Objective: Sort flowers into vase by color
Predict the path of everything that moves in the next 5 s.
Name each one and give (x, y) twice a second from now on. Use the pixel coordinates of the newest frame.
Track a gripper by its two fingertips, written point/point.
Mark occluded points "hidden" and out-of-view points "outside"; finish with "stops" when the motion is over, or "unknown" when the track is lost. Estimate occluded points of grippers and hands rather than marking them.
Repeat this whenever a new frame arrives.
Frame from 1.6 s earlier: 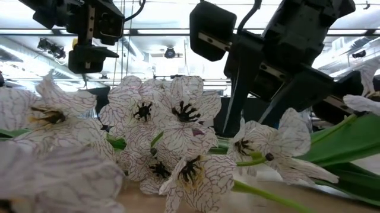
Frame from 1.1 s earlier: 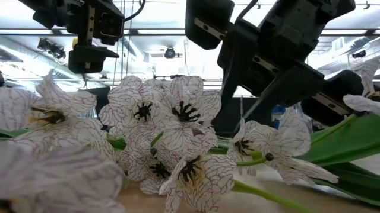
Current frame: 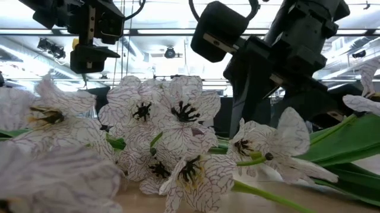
dark red tulip: (229, 142) (234, 103) (240, 63) hidden hidden (185, 12) (181, 11) (180, 11) (181, 11) (183, 10) (185, 10)
bunch of white purple-veined flowers: (172, 143) (167, 144) (162, 144) stops
robot's left gripper: (118, 56)/(123, 18) (117, 57)/(122, 20) outside outside outside outside outside outside outside outside outside
robot's right gripper: (239, 139)/(264, 154) (244, 157)/(252, 161) (267, 89)/(267, 89) outside outside outside outside outside outside outside outside

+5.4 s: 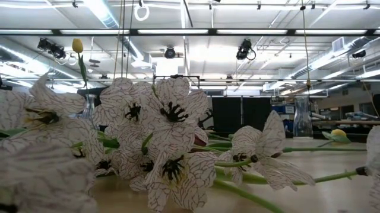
dark red tulip: (187, 10) (179, 10) (171, 10) (188, 7) (221, 13) (243, 23) (260, 31) (265, 37) (268, 41) (271, 43) (274, 47)
robot's left gripper: outside outside outside outside outside outside (255, 14)/(255, 14) (264, 24)/(265, 24) (268, 32)/(269, 32) (268, 26)/(268, 26) (273, 30)/(273, 29)
robot's right gripper: outside outside outside outside outside outside (337, 12)/(346, 29) (337, 16)/(347, 31) (328, 14)/(339, 29) stops

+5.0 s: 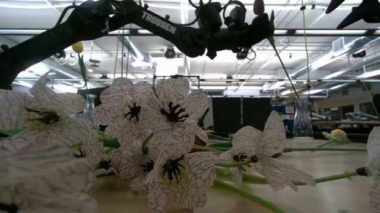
dark red tulip: (274, 47) (275, 50) (275, 52) (275, 54) (275, 53) (277, 49) (281, 52) (282, 52) (284, 52) (284, 71) (289, 84)
robot's left gripper: (273, 30)/(273, 29) (271, 29)/(271, 29) (271, 31)/(271, 31) (270, 34)/(273, 33) (269, 34)/(275, 31) (274, 30)/(280, 27) (274, 31)/(282, 25) (270, 42)/(277, 28) (276, 36)/(285, 18) (267, 54)/(274, 34) (278, 50)/(286, 28)
robot's right gripper: (327, 14)/(338, 29) (324, 13)/(335, 28) (323, 12)/(333, 27) (321, 11)/(331, 26) (316, 5)/(325, 22) outside/(315, 14) outside/(315, 10) outside/(315, 9) outside/(311, 5) outside/(308, 1) outside

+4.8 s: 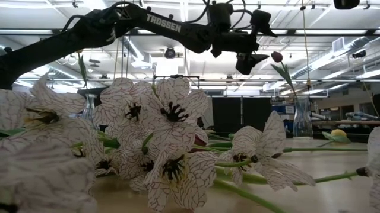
dark red tulip: (261, 148) (261, 148) (261, 148) (261, 148) (261, 148) (261, 148) (261, 148) (261, 148) (261, 148) (260, 146) (260, 140)
robot's left gripper: (271, 54)/(279, 34) outside (207, 28)/(213, 18) outside outside outside outside (107, 14)/outside (108, 8)/outside (110, 3)/outside (110, 4)/outside
robot's right gripper: outside outside outside/(315, 15) (303, 37)/(298, 54) (301, 94)/(292, 97) (346, 128)/(322, 129) (307, 105)/(295, 117) (280, 120)/(274, 127) (302, 149)/(292, 149) (292, 148)/(289, 146) (299, 147)/(299, 147)

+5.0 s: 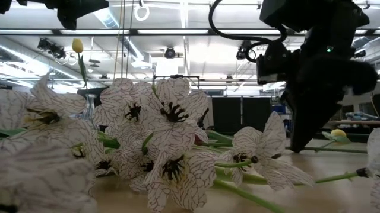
dark red tulip: (262, 145) (223, 67) (276, 14) (306, 22) (296, 25) (291, 35) (289, 41) (292, 46) (294, 50) (293, 54) (292, 73)
robot's left gripper: (110, 4)/outside (110, 5)/outside (110, 8)/outside (106, 19)/(110, 6) (105, 21)/(110, 10) (105, 21)/(110, 10) stops
robot's right gripper: (298, 148)/(298, 148) (251, 69)/(251, 69) (275, 14)/(275, 14) (313, 20)/(313, 20) (296, 19)/(296, 19) (287, 32)/(287, 32) (289, 42)/(289, 42) (293, 44)/(293, 44) (293, 52)/(293, 52) (291, 56)/(292, 56) (290, 58)/(292, 58)

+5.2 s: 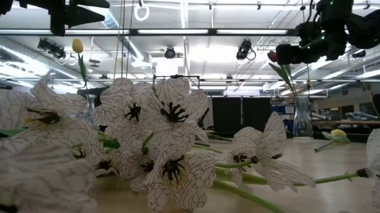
robot's left gripper: (106, 18)/(111, 6) (105, 9)/outside (104, 11)/outside outside (78, 20)/outside (62, 79)/(59, 66) (53, 107)/(52, 102) (68, 105)/(67, 96) (66, 124)/(68, 120) (71, 136)/(76, 131) (62, 136)/(65, 135)
robot's right gripper: (289, 59)/(293, 58) (289, 51)/(295, 51) (291, 32)/(297, 33) outside/(272, 3) outside outside outside outside outside outside outside

